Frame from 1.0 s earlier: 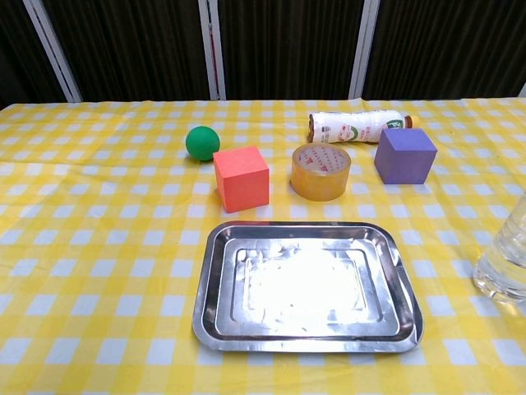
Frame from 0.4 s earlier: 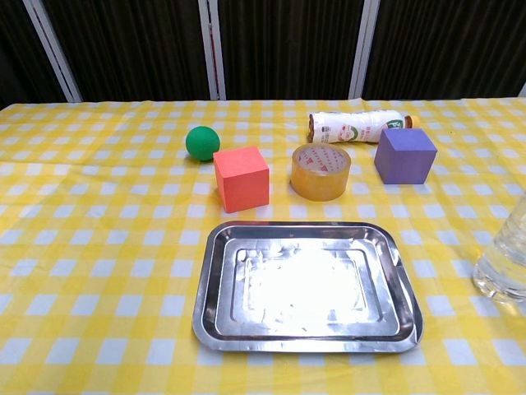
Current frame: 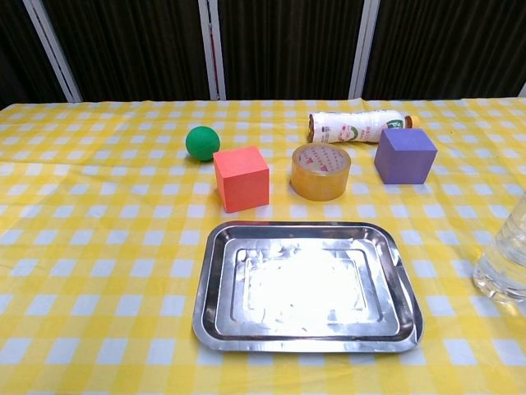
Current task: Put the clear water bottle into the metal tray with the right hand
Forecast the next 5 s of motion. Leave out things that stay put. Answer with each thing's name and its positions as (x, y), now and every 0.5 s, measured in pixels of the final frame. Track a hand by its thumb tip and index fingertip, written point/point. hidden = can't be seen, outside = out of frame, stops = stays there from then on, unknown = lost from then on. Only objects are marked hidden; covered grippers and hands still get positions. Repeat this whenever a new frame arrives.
clear water bottle with white cap: (519, 235) (519, 235) (501, 207) (516, 215) (492, 197) (439, 172) (427, 89) (451, 117) (473, 113) (478, 45) (426, 122)
right robot hand: outside outside (497, 252)/(465, 175) (490, 231)/(474, 207) (461, 213)/(452, 195) (395, 205)/(390, 187) (376, 116)/(369, 92) (401, 158)/(392, 135) (408, 218)/(401, 198) outside (356, 200)/(350, 179)

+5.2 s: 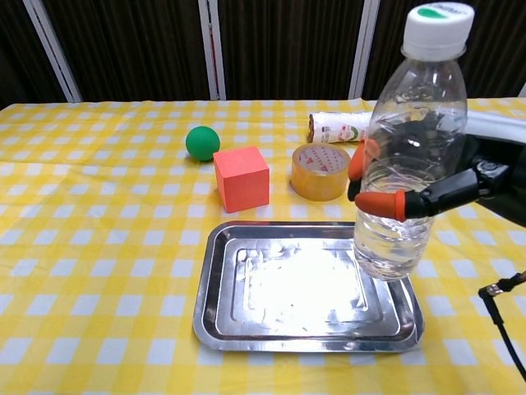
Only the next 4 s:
clear water bottle with white cap: (409, 147) (517, 164) (474, 145) (464, 146) (462, 176) (310, 197) (328, 193) (331, 223) (340, 236)
right robot hand: (356, 200)/(350, 179) (514, 149)/(505, 131) (433, 167)/(427, 150) (426, 169)/(422, 151) (439, 182)/(434, 162) (259, 243)/(262, 220) (282, 227)/(287, 207) (284, 264)/(291, 211) (315, 278)/(319, 195)

